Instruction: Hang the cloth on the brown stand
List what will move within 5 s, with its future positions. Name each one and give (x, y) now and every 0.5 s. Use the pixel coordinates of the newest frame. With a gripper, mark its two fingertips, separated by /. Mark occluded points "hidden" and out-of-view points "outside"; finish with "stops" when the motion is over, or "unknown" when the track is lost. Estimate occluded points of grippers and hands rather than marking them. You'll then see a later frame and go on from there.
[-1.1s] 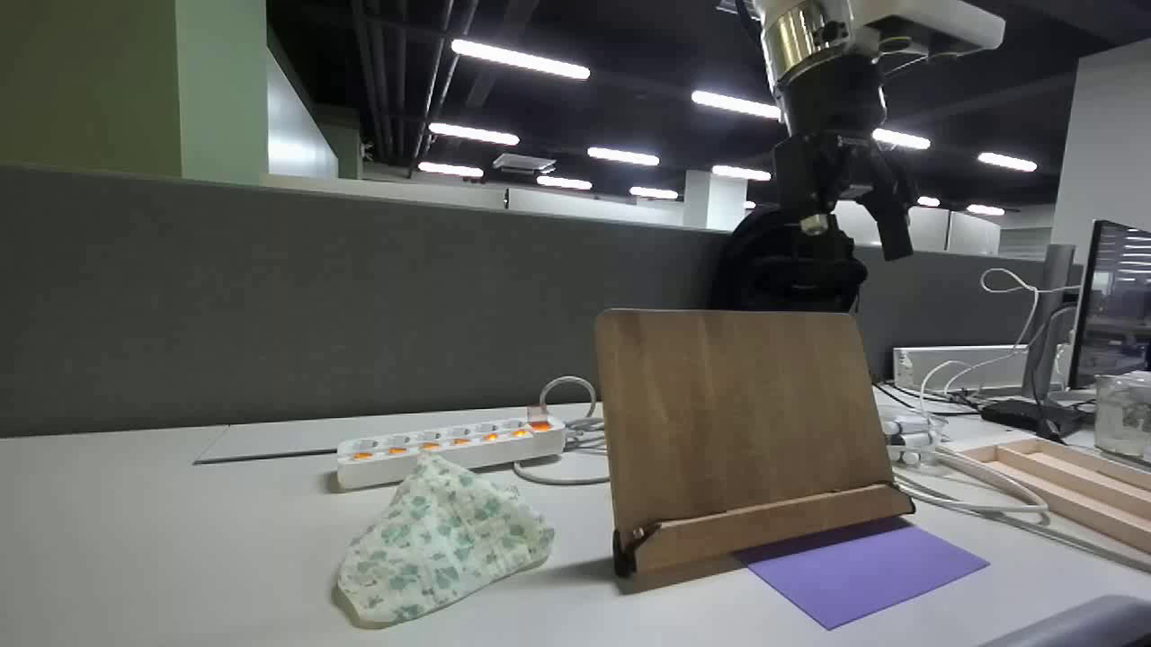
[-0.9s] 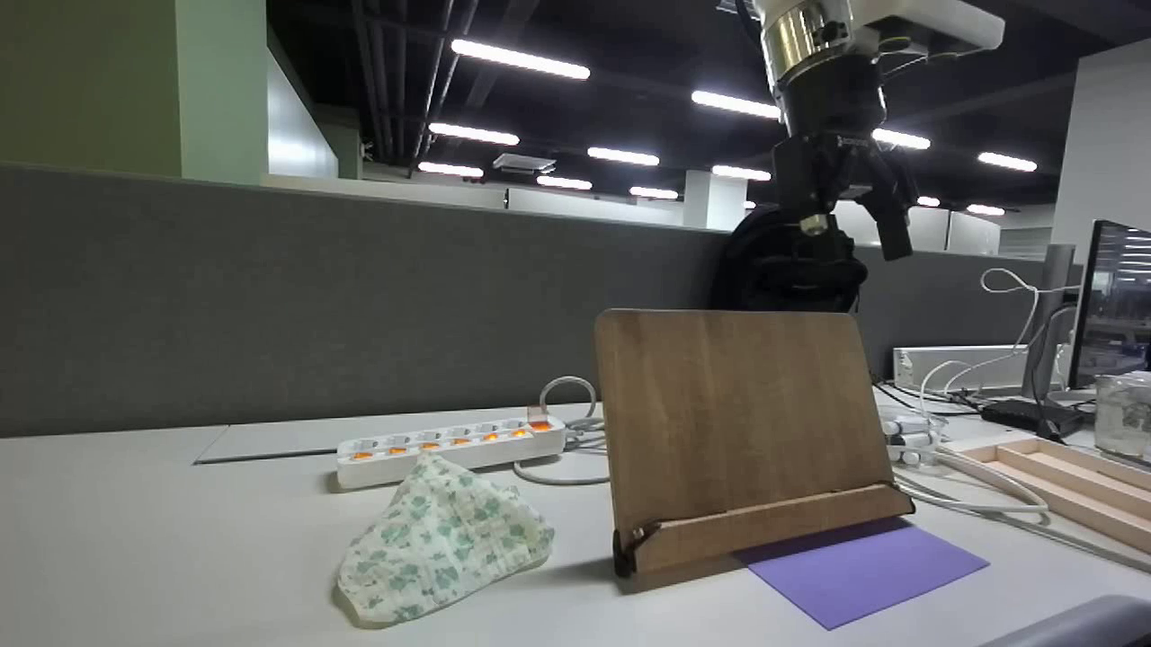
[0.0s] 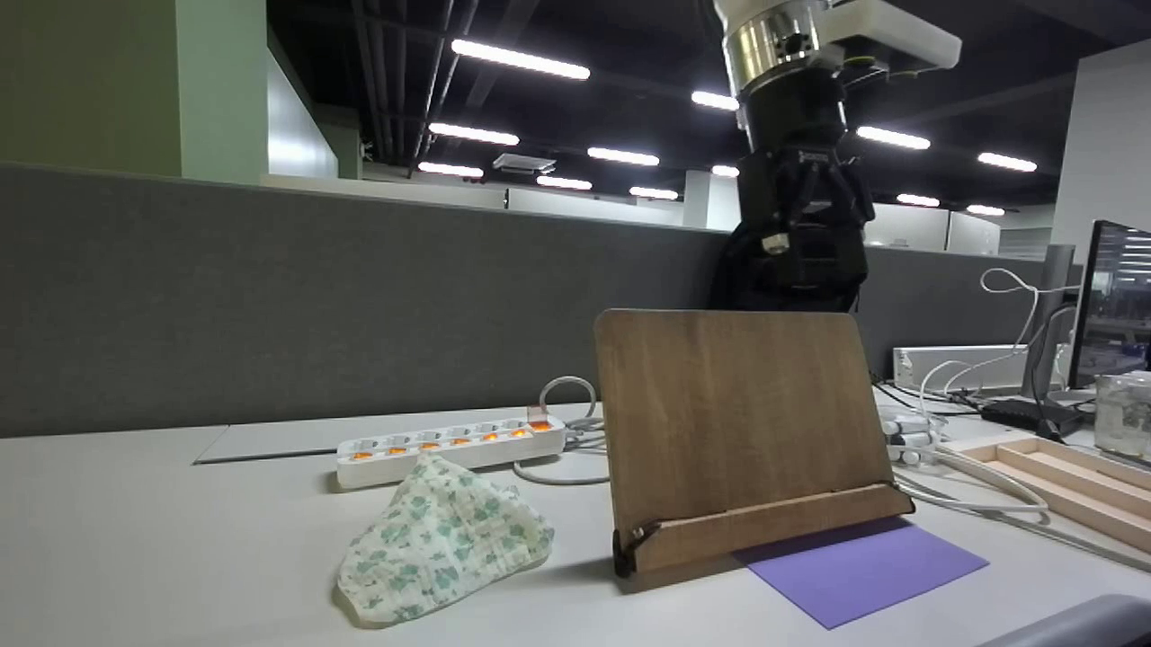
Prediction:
white cloth with green floral print: (441, 543) (441, 543) (441, 543) (441, 543) (441, 543) (441, 543) (441, 543) (441, 527) (442, 451) (443, 375) (479, 304)
gripper: (850, 272)/(795, 280) (698, 328)/(641, 353) (604, 410)/(538, 450) (591, 417)/(526, 457) (556, 444)/(501, 491) (515, 463)/(467, 514) (484, 480)/(438, 529) (455, 489)/(431, 509) (447, 492)/(445, 493) (429, 364)/(427, 365) (478, 199)/(476, 199)

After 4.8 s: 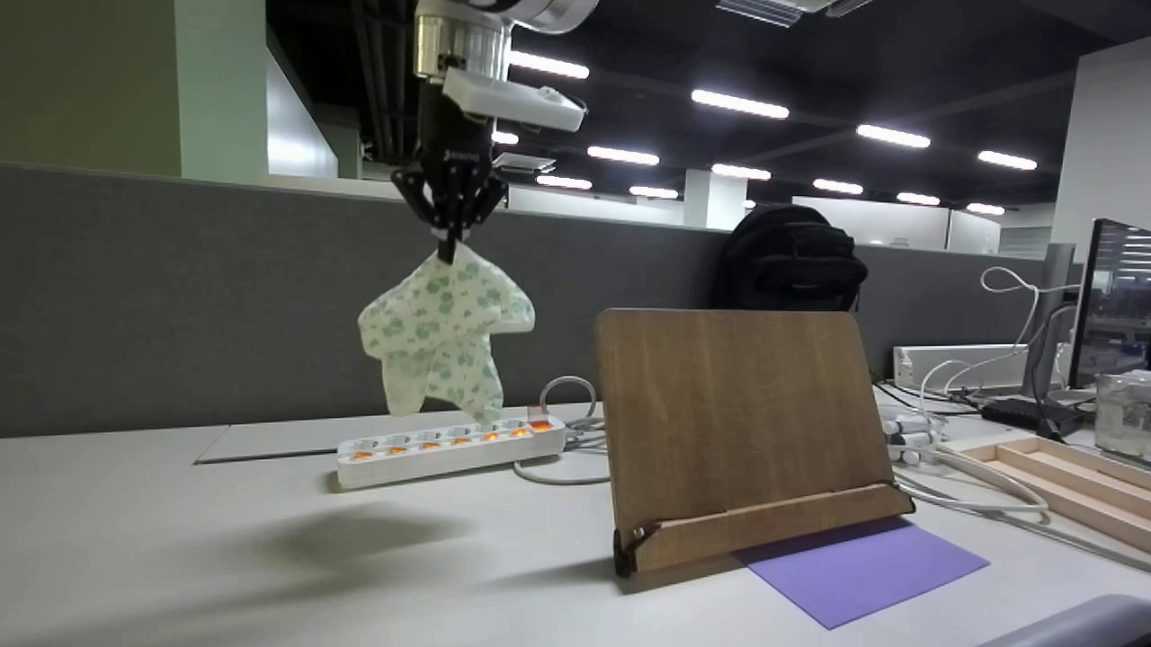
white cloth with green floral print: (444, 329) (532, 266) (610, 213) (629, 223) (648, 233) (674, 248) (704, 266) (733, 284) (729, 317) (716, 355) (709, 377)
gripper: (450, 257)/(448, 257) (529, 146)/(527, 146) (606, 147)/(604, 147) (602, 153)/(601, 153) (640, 164)/(639, 163) (679, 194)/(678, 194) (729, 211)/(729, 211) (744, 231)/(744, 231) (751, 262)/(750, 262) (772, 282)/(767, 282) (757, 253)/(741, 255)

